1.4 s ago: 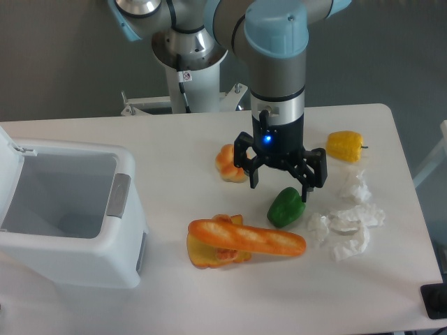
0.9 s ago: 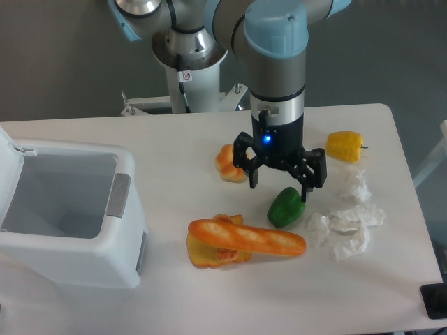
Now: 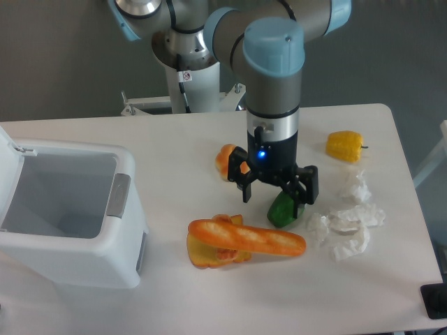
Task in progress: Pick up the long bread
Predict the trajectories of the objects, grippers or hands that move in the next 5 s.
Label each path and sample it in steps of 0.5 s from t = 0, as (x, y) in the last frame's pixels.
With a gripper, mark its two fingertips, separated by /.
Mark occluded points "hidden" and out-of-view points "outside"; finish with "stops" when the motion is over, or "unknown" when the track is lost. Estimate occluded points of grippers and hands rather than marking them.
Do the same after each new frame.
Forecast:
long orange baguette: (247, 238) (247, 238) (247, 238) (247, 238) (247, 238) (247, 238) (248, 239) (250, 239) (253, 237) (268, 233) (283, 228)
gripper: (296, 214)/(250, 200) (276, 224)/(236, 206) (251, 235)/(220, 208) (234, 238)/(215, 204) (218, 244)/(203, 210) (209, 244)/(196, 210) (207, 240)/(198, 217) (203, 230)/(202, 228) (207, 229)/(207, 229) (232, 224)/(232, 224) (253, 221)/(253, 221)

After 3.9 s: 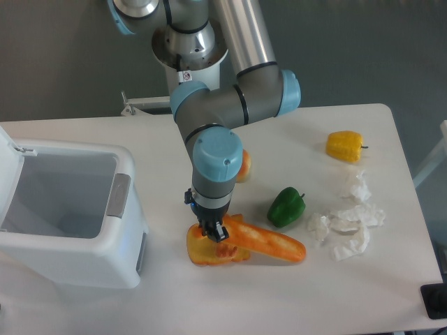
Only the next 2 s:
long orange baguette: (251, 238) (266, 233) (281, 229) (291, 225) (288, 223)
gripper: (206, 229)/(206, 229) (227, 226)/(227, 226) (253, 220)/(253, 220) (253, 219)/(253, 219) (251, 216)/(251, 216)

